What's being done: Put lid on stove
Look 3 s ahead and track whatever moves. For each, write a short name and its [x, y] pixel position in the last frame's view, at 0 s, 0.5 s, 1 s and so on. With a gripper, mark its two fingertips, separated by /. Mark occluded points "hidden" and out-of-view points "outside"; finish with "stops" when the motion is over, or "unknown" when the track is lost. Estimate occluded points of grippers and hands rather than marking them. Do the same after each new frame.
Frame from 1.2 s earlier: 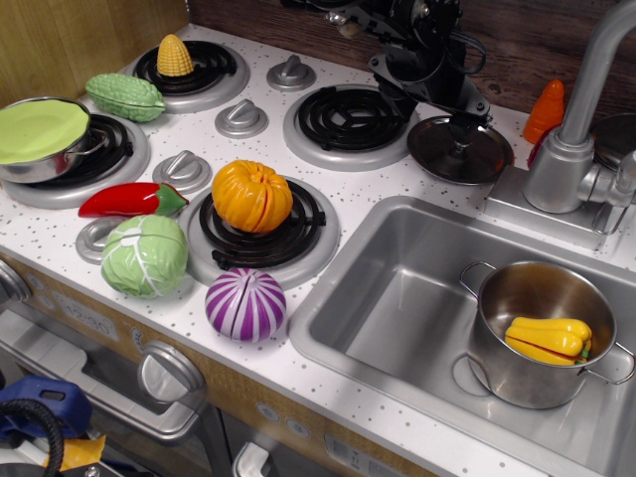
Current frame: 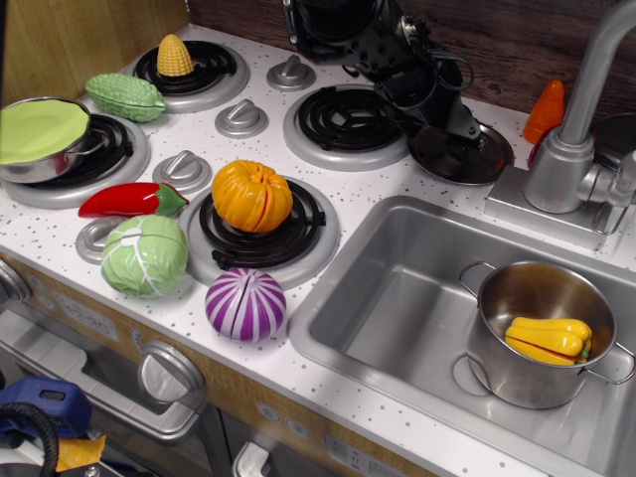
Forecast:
round metal lid: [460, 150] [460, 150] [460, 150] [460, 150] [454, 146] [439, 134] [424, 123]
black robot gripper: [410, 136]/[458, 157] [419, 134]/[464, 153] [433, 139]/[468, 155] [444, 141]/[469, 152] [445, 137]/[464, 145] [432, 125]/[450, 134] [419, 113]/[436, 122]

